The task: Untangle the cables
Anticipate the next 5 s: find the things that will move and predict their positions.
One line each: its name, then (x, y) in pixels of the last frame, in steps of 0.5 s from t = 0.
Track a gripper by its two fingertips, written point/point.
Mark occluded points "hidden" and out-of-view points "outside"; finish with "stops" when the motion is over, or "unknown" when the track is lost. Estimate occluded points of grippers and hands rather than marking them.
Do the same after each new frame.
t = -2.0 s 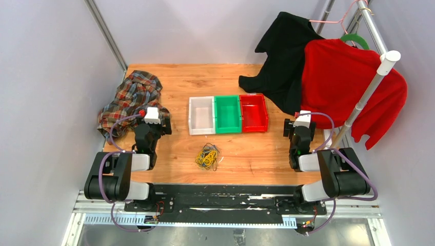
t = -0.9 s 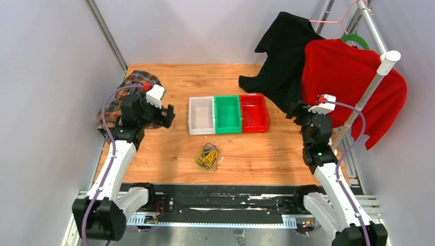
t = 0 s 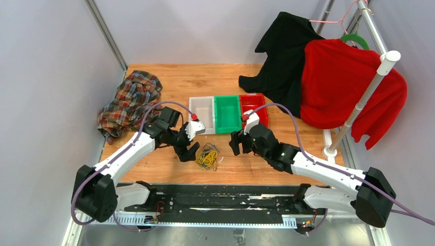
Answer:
tangled cable bundle: (208, 156) (208, 156) (209, 157) (208, 156) (206, 154) (206, 154) (210, 153) (215, 151) (219, 152) (221, 150) (223, 155)
yellow cable: (207, 158) (207, 158) (208, 159) (207, 157) (205, 154) (204, 149) (205, 138) (207, 126) (198, 92) (185, 76) (150, 56)
yellow cable: (207, 158) (208, 159) (209, 159) (208, 157) (206, 155) (205, 153) (208, 149) (212, 144) (218, 145) (220, 142) (220, 148)
yellow cable: (207, 158) (208, 158) (209, 159) (208, 157) (206, 155) (206, 154) (209, 149) (213, 145) (218, 145) (221, 143) (221, 148)
robot's left gripper: (190, 145)/(196, 159) (196, 151)/(199, 160) (199, 153)/(201, 165) (200, 156)/(200, 156) (202, 141)/(202, 141) (203, 138)/(203, 138) (203, 130)/(203, 130) (198, 97)/(198, 97) (179, 55)/(179, 55) (148, 19)/(148, 19) outside
robot's right gripper: (230, 143)/(244, 136) (231, 143)/(245, 136) (231, 143)/(245, 136) (229, 143)/(243, 136) (212, 144)/(226, 135) (201, 144)/(213, 135) (194, 145)/(207, 137) (205, 151)/(217, 143) (212, 154)/(224, 147) (215, 152)/(226, 146) (219, 158)/(229, 153)

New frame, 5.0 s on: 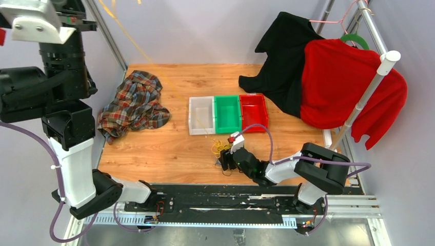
tangled cable bundle: (223, 156) (207, 158) (191, 161) (193, 161) (202, 161) (209, 160) (211, 156) (214, 150) (209, 148) (211, 152) (227, 157)
yellow cable: (146, 54) (158, 101) (171, 149) (180, 159) (189, 159) (196, 158) (200, 152) (201, 141) (197, 139) (188, 131) (157, 65)
yellow cable: (220, 148) (201, 154) (182, 160) (184, 160) (192, 159) (199, 158) (202, 153) (204, 144) (201, 143) (207, 148) (225, 154)
yellow cable: (221, 148) (203, 154) (184, 160) (187, 160) (195, 159) (202, 158) (204, 154) (206, 146) (203, 144) (209, 149) (226, 154)
robot's left gripper: outside outside (161, 71)/(161, 71) (151, 120)/(152, 122) (172, 139)/(176, 152) (180, 152)/(179, 165) (190, 154)/(190, 154) (193, 134)/(193, 134) (193, 133)/(193, 133) (183, 104)/(183, 104) (146, 26)/(146, 26)
robot's right gripper: (219, 158)/(229, 153) (222, 160)/(233, 154) (218, 152)/(230, 145) (191, 160)/(202, 151) (216, 153)/(217, 153) (230, 151)/(231, 150) (244, 148)/(245, 148) (236, 143)/(247, 138) (199, 149)/(207, 143) (213, 155)/(216, 154) (232, 160)/(235, 159)

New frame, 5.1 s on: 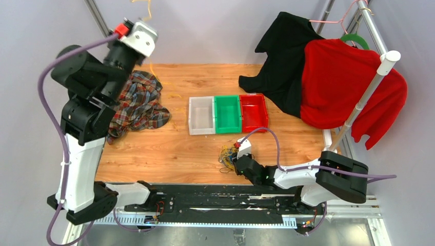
yellow cable: (154, 58) (202, 56) (251, 53) (262, 66) (259, 73) (255, 95) (254, 108) (254, 114) stops
robot's left gripper: (143, 21)/(143, 21) outside (241, 18)/(241, 18) (260, 24)/(260, 24) (258, 25)/(258, 25) (255, 63)/(255, 63) (256, 96)/(256, 96) (251, 113)/(251, 113) (248, 105)/(253, 120) (227, 129)/(230, 144) (228, 147)/(228, 158)
robot's right gripper: (233, 160)/(235, 159) (222, 146)/(235, 139) (243, 118)/(257, 116) (265, 111)/(278, 112) (267, 115)/(278, 117) (271, 117)/(282, 119) (278, 118)/(289, 121) (280, 121)/(291, 124) (281, 120)/(291, 124) (273, 123)/(284, 126) (267, 125)/(278, 127)

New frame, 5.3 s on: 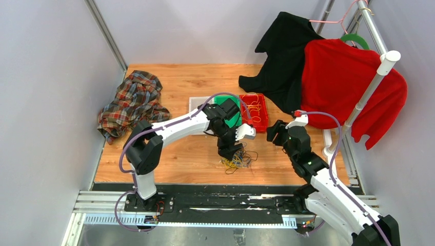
tangled cable bundle: (237, 158) (236, 156) (234, 154) (234, 154) (232, 154) (229, 155) (227, 159) (231, 160) stops
yellow cable: (231, 160) (227, 155) (222, 148) (223, 145) (222, 139) (221, 122) (209, 80) (214, 47) (240, 97) (250, 103) (252, 107)
yellow cable: (232, 158) (230, 155) (226, 151) (226, 149) (225, 149) (223, 149) (225, 150) (230, 150) stops
robot's left gripper: (232, 149)/(232, 160) (232, 153)/(232, 153) (221, 137)/(221, 137) (220, 132)/(220, 132) (222, 130)/(222, 130) (221, 109)/(221, 109) (202, 49)/(202, 49) (204, 29)/(204, 29) (241, 66)/(241, 66) (257, 76)/(257, 76) (261, 84)/(261, 84)
robot's right gripper: (268, 128)/(279, 130) (265, 129)/(276, 130) (239, 139)/(251, 135) (221, 138)/(233, 131) (216, 132)/(227, 128) (221, 143)/(229, 140) (225, 153)/(233, 150) (226, 147)/(238, 142) (252, 126)/(266, 126) (271, 125)/(283, 128) (276, 125)/(287, 128)

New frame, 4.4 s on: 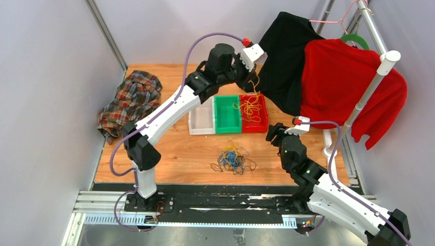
yellow cable: (249, 103) (252, 106) (253, 111) (253, 115) stops
robot's left gripper: (256, 75)/(256, 75) (261, 83)/(261, 83) (254, 97)/(254, 97) (236, 100)/(241, 118) (229, 131)/(230, 145) (237, 142)/(237, 151) (233, 151)/(233, 151) (234, 132)/(234, 132) (229, 134)/(230, 142) (229, 138)/(233, 147) (229, 137)/(234, 142)
robot's right gripper: (271, 125)/(282, 127) (276, 125)/(287, 128) (278, 125)/(289, 128) (275, 125)/(286, 127) (271, 128)/(281, 130) (271, 128)/(281, 130) (270, 129)/(280, 130) (251, 132)/(264, 131) (246, 135)/(258, 132) (261, 133)/(274, 133) (261, 134)/(274, 134)

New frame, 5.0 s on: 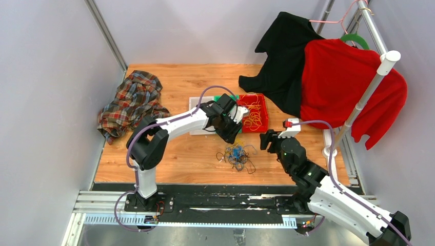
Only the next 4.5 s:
tangled cable bundle: (237, 157) (237, 157) (236, 157) (236, 159) (234, 160) (228, 164) (221, 145) (208, 135) (204, 159) (204, 164)
yellow cable: (237, 146) (237, 145) (236, 143) (235, 139) (237, 122) (233, 97) (212, 55) (199, 38) (206, 50) (208, 55)
robot's left gripper: (229, 138)/(234, 143) (232, 140)/(232, 140) (234, 133)/(234, 133) (237, 129)/(237, 129) (239, 111)/(239, 111) (230, 68)/(230, 68) (208, 10)/(208, 10) outside (199, 2)/(199, 2) (201, 7)/(201, 7)
robot's right gripper: (261, 134)/(274, 133) (256, 133)/(270, 132) (243, 133)/(257, 129) (230, 132)/(243, 127) (224, 139)/(236, 134) (228, 151)/(240, 147) (233, 158)/(240, 155) (234, 141)/(246, 135) (206, 136)/(217, 124) (200, 144)/(209, 129)

